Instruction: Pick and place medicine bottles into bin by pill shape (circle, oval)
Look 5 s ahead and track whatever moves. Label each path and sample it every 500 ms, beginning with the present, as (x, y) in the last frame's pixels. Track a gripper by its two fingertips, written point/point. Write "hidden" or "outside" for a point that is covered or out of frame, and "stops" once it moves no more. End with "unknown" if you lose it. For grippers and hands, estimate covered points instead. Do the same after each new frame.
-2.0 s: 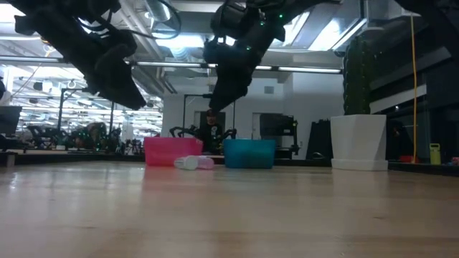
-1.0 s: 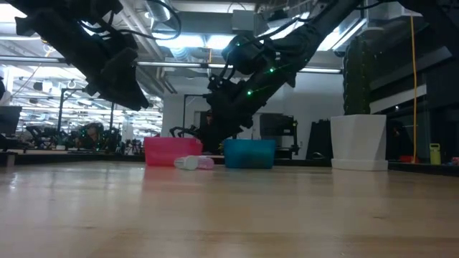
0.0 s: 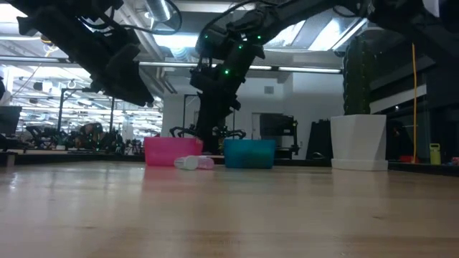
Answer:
pink medicine bottle: (202, 163) (202, 163) (202, 163) (203, 163) (200, 156) (189, 128) hidden hidden hidden hidden hidden
robot's right gripper: (201, 130)/(209, 131) (202, 150)/(209, 150) (201, 160)/(208, 159) (199, 172)/(206, 170) (199, 170)/(204, 169) (192, 136)/(196, 135) (178, 111)/(184, 112) (198, 95)/(207, 98) (286, 103)/(290, 103) (293, 149)/(299, 144) (275, 152)/(283, 148)

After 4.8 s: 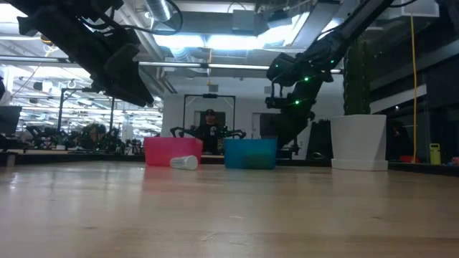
teal plastic bin: (250, 153) (244, 153) stops
robot's right gripper: (283, 150)/(290, 145) (266, 142)/(273, 138) (257, 122)/(264, 123) (234, 137)/(240, 137) (232, 138)/(238, 138) (224, 151)/(230, 150) (210, 140)/(216, 141) (183, 128)/(194, 131) (177, 143)/(190, 141) (179, 156)/(192, 154) (178, 171)/(192, 168)

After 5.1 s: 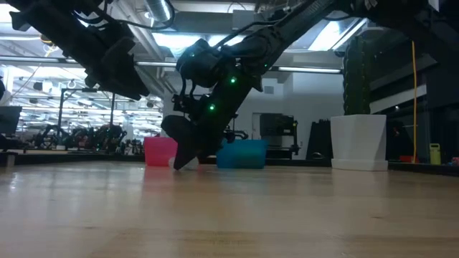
robot's left gripper: (141, 98)/(149, 95) (141, 99)/(148, 95) (140, 100)/(147, 97) (140, 100)/(147, 97) (140, 100)/(147, 97) (139, 100)/(146, 97) (139, 98)/(146, 96) (134, 89)/(139, 83) (135, 80)/(132, 70) (127, 76)/(121, 65) (127, 75)/(121, 62)
robot's right gripper: (178, 170)/(191, 168) (180, 170)/(188, 169) (164, 123)/(169, 122) (178, 119)/(183, 120) (177, 116)/(186, 118) (195, 106)/(203, 109) (257, 74)/(263, 76) (318, 54)/(321, 58) (336, 41)/(336, 50) (343, 43)/(342, 54) (338, 55)/(336, 66)

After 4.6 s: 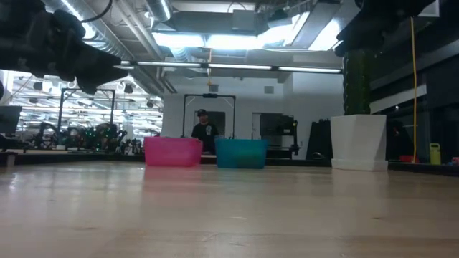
robot's right gripper: (342, 40)/(341, 52) (335, 61)/(332, 73) (347, 96)/(341, 102) (369, 81)/(357, 86) (373, 64)/(360, 72) stops

